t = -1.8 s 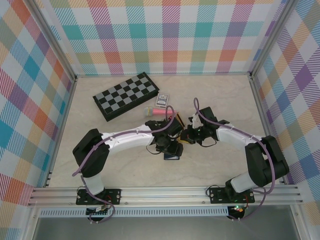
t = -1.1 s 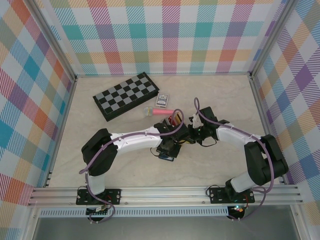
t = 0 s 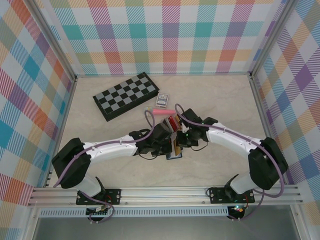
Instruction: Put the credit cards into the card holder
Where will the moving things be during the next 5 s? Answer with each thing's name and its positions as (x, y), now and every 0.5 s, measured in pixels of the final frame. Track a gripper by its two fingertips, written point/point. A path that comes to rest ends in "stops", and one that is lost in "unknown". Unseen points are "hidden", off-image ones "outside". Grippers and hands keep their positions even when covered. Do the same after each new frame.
gold credit card: (177, 148) (183, 148) (189, 148) (189, 147) (188, 146) (186, 144) (185, 146) (184, 146) (182, 144) (178, 146) (176, 149)
robot's left gripper: (170, 149)/(170, 149) (165, 150)/(165, 150) (161, 151)/(161, 151) (154, 156)/(154, 156) (155, 156)/(155, 156) (158, 155)/(158, 155) (158, 155)/(158, 155) (158, 155)/(158, 155) (158, 155)/(158, 155) (161, 155)/(161, 155) (161, 155)/(163, 155)
robot's right gripper: (178, 144)/(178, 144) (188, 144)/(188, 144) (191, 144)/(191, 144) (191, 144)/(191, 144) (190, 139)/(191, 140) (187, 138)/(188, 138) (185, 144)/(186, 144) (185, 143)/(185, 143) (182, 141)/(182, 142) (177, 143)/(178, 144) (176, 145)/(176, 145)

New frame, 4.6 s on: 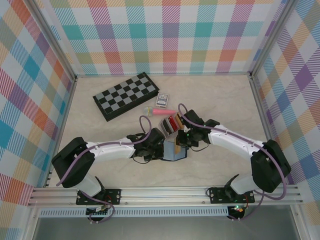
gold credit card: (178, 146) (176, 149) (177, 149) (178, 149) (177, 149) (176, 149) (175, 149) (174, 149) (174, 150) (173, 151) (172, 152)
robot's left gripper: (161, 155)/(161, 155) (159, 156)/(163, 156) (155, 154)/(164, 153) (158, 155)/(161, 154) (159, 155)/(160, 154) (160, 154)/(160, 154) (159, 154)/(160, 154) (154, 151)/(163, 150) (158, 151)/(161, 151) stops
robot's right gripper: (178, 143)/(179, 143) (176, 147)/(177, 147) (176, 148)/(176, 148) (178, 147)/(178, 147) (176, 147)/(176, 147) (178, 147)/(178, 148) (176, 147)/(176, 147) (176, 148)/(176, 148) (176, 149)/(176, 149) (174, 150)/(174, 150) (173, 151)/(175, 152)

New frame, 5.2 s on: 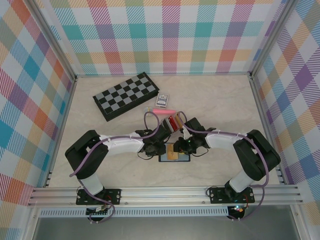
dark blue card holder: (174, 152) (174, 153) (174, 153) (175, 154) (175, 154) (175, 154) (175, 153) (169, 152) stops
gold credit card: (173, 152) (169, 152) (168, 153) (169, 153) (169, 153) (169, 153) (169, 152) (164, 152) stops
robot's left gripper: (158, 151)/(161, 151) (158, 151)/(160, 151) (158, 151)/(161, 151) (159, 151)/(160, 151) (159, 151)/(160, 151) (159, 151)/(160, 151) (159, 151)/(160, 151) (153, 147)/(158, 145) (149, 131)/(156, 128) (160, 129)/(166, 125) (162, 127)/(165, 125)
robot's right gripper: (174, 151)/(177, 152) (172, 152)/(173, 152) (170, 153)/(171, 153) (182, 153)/(185, 153) (190, 154)/(193, 155) (192, 155)/(197, 156) (194, 154)/(197, 155) (188, 125)/(197, 126) (176, 123)/(183, 123) (175, 123)/(179, 122) (173, 123)/(177, 121)

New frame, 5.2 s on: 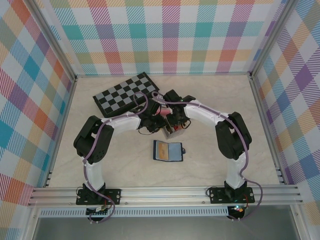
red credit card with black stripe: (174, 124) (175, 124) (175, 124) (175, 124) (175, 123) (175, 119) (175, 114) (173, 108) (175, 106) stops
red credit card: (175, 124) (175, 124) (175, 124) (175, 124) (175, 123) (175, 119) (175, 114) (173, 108) (175, 106) (175, 104) (178, 102)
robot's left gripper: (162, 127)/(165, 125) (163, 126)/(165, 125) (163, 126)/(165, 125) (163, 126)/(165, 125) (163, 126)/(165, 125) (161, 127)/(165, 125) (161, 119)/(169, 111) (173, 108)/(176, 102) (175, 105)/(175, 105) (176, 102)/(176, 102) (176, 103)/(176, 101)
robot's right gripper: (173, 123)/(178, 121) (175, 121)/(179, 119) (175, 120)/(179, 119) (177, 118)/(179, 118) (177, 117)/(177, 117) (177, 116)/(177, 116) (181, 110)/(181, 110) (178, 105)/(178, 105) (179, 105)/(181, 107) (176, 105)/(178, 107) (180, 104)/(182, 105)

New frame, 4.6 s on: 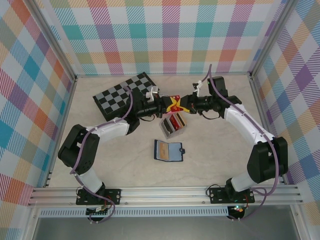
red credit card with black stripe: (174, 104) (175, 104) (166, 110) (158, 116) (162, 121) (166, 124) (169, 122) (172, 121) (171, 125) (169, 132) (165, 148)
red credit card: (174, 104) (179, 102) (177, 111) (175, 120) stops
robot's left gripper: (176, 102)/(176, 102) (176, 104)/(176, 102) (167, 108)/(167, 108) (158, 115)/(158, 115) (158, 117)/(158, 117) (167, 124)/(167, 124) (171, 121)/(171, 121) (172, 121)/(174, 119) (171, 123)/(172, 123) (168, 138)/(168, 138) (164, 149)/(164, 149)
robot's right gripper: (177, 105)/(179, 107) (181, 104)/(183, 105) (186, 107)/(186, 107) (179, 120)/(179, 120) (176, 122)/(181, 121) (179, 123)/(184, 125) (173, 124)/(177, 127) (176, 122)/(176, 122) (178, 122)/(178, 123) (182, 140)/(191, 144) (177, 150)/(187, 152)

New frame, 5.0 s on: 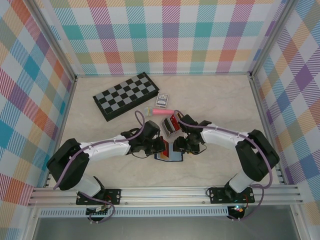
red credit card with black stripe: (165, 148) (166, 148) (166, 148) (166, 148) (167, 149) (170, 150) (171, 151) stops
robot's left gripper: (164, 149)/(164, 149) (166, 149)/(166, 149) (166, 149)/(166, 149) (165, 150)/(165, 150) (165, 152)/(165, 152) (168, 153)/(170, 152) (166, 153)/(167, 153) (169, 154)/(172, 154) (164, 155)/(170, 155) (162, 155)/(166, 155) (153, 144)/(161, 143)
robot's right gripper: (176, 150)/(187, 152) (182, 151)/(186, 151) (182, 151)/(185, 151) (182, 151)/(185, 151) (182, 151)/(184, 151) (181, 151)/(184, 151) (181, 151)/(184, 151) (181, 151)/(183, 151) (182, 151)/(184, 151) (182, 150)/(185, 151) (182, 141)/(188, 142)

